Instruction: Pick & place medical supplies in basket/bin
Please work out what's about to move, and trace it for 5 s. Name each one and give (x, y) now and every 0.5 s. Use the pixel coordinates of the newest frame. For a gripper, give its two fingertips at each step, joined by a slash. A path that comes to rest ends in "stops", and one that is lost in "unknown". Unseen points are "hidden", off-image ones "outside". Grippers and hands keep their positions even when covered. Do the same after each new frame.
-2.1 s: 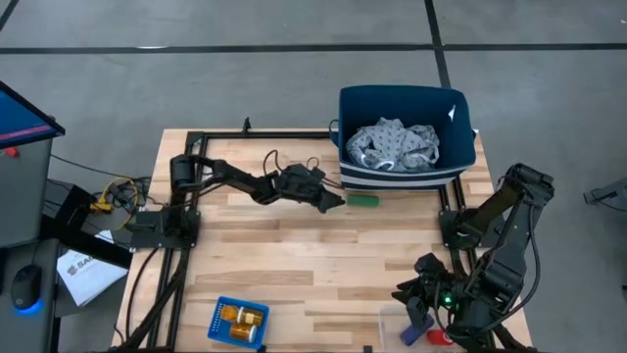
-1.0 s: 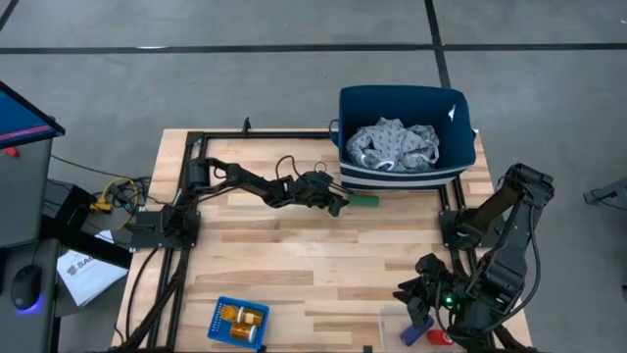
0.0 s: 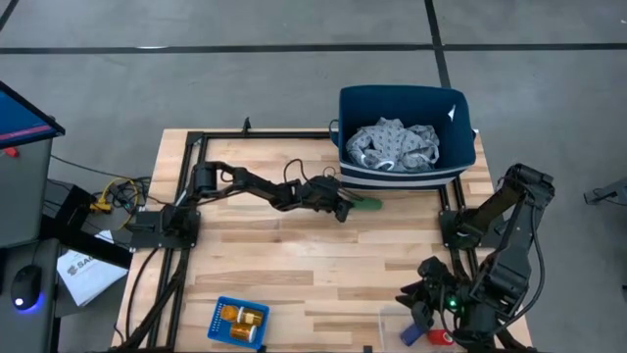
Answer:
green bandage roll: (365, 203) (364, 254) (376, 291) (387, 306) (390, 313) (392, 321) stops
robot's left gripper: (354, 207)/(354, 207) (349, 243)/(349, 244) (358, 283)/(358, 283) (377, 306)/(377, 306) (374, 321)/(374, 321) (376, 317)/(374, 326) (373, 282)/(372, 296) (319, 246)/(319, 247) (269, 229)/(269, 229) (256, 235)/(256, 235) (249, 231)/(249, 231)
robot's right gripper: (396, 298)/(400, 291) (396, 297)/(400, 289) (391, 279)/(395, 271) (394, 282)/(398, 274) (394, 281)/(398, 273) (393, 281)/(398, 273) (394, 280)/(398, 271) (392, 274)/(397, 266) (384, 249)/(389, 243) (377, 237)/(383, 233) (376, 234)/(381, 231)

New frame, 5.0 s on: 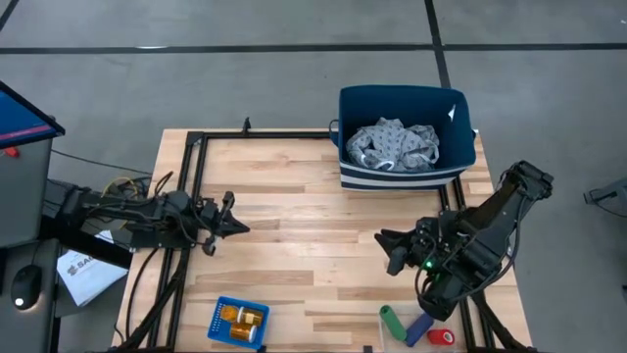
robot's right gripper: (376, 234)/(381, 231) (374, 234)/(380, 231) (376, 231)/(381, 226) (387, 204)/(392, 195) (373, 252)/(369, 238) (372, 239)/(367, 228) (397, 235)/(393, 225) (403, 224)/(399, 213) (400, 227)/(397, 217) (398, 230)/(395, 221) (398, 231)/(395, 222)

